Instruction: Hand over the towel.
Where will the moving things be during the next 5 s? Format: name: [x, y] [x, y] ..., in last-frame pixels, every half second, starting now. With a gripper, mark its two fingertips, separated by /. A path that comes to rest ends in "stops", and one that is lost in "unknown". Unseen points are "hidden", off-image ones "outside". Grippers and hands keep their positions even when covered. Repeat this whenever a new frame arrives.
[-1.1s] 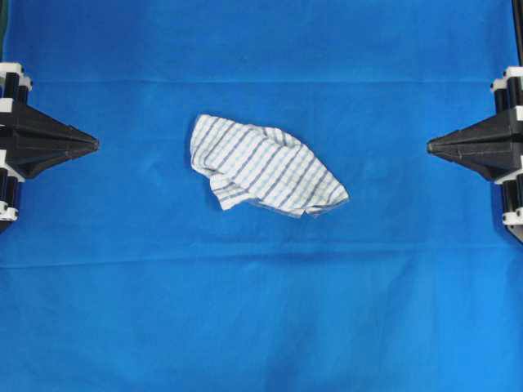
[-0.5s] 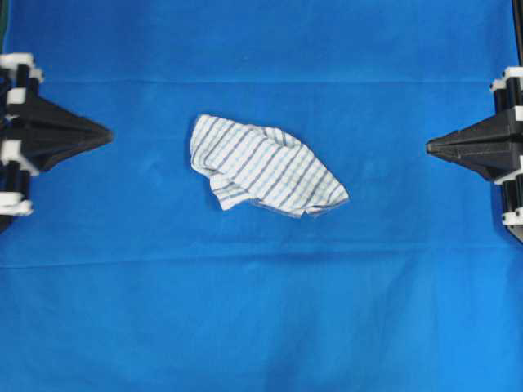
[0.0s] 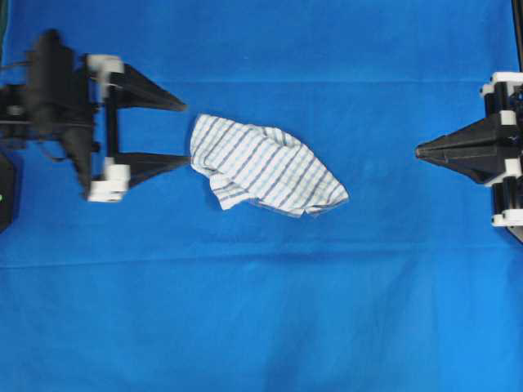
blue-striped white towel: [265, 167] [265, 167] [257, 153] [250, 139] [242, 125] [230, 130] [218, 135] [210, 140] [216, 141] [232, 143] [281, 145]
robot's left gripper: [189, 98]/[193, 165] [232, 127]/[240, 179] [236, 151]/[241, 183] [238, 141]/[239, 148] [210, 104]/[210, 115] [210, 110]/[210, 120] [217, 115]/[217, 125] [222, 118]/[222, 128] [231, 121]/[231, 130] [237, 107]/[238, 143] [173, 77]/[172, 157]
robot's right gripper: [412, 174]/[410, 155] [397, 181]/[395, 163] [392, 183]/[390, 165] [392, 183]/[390, 165] [392, 182]/[391, 163] [382, 176]/[380, 157] [295, 189]/[295, 117] [199, 191]/[207, 124] [202, 168]/[204, 149] [219, 168]/[221, 148] [288, 164]/[289, 144]

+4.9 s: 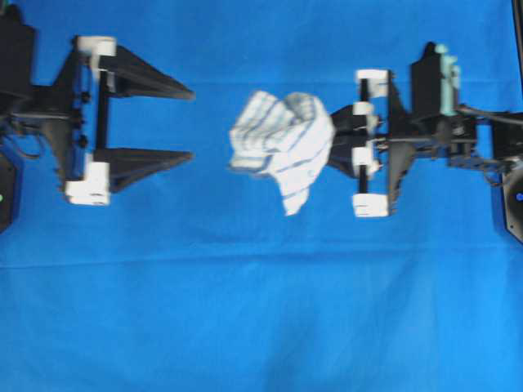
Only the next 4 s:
blue-striped white towel: [284, 145] [264, 144] [259, 156] [258, 156] [257, 155] [253, 156] [249, 157] stops
robot's left gripper: [184, 79]/[183, 158] [169, 76]/[167, 157] [168, 76]/[166, 157] [169, 80]/[167, 159] [169, 82]/[167, 161] [169, 82]/[167, 161] [170, 82]/[169, 160] [105, 71]/[102, 150] [37, 87]/[37, 160]
robot's right gripper: [282, 164]/[282, 145] [269, 162]/[272, 145] [270, 181]/[273, 168] [268, 184]/[272, 170] [267, 196]/[279, 149] [278, 158]/[288, 96] [311, 145]/[318, 74] [361, 152]/[366, 80] [457, 171]/[457, 104]

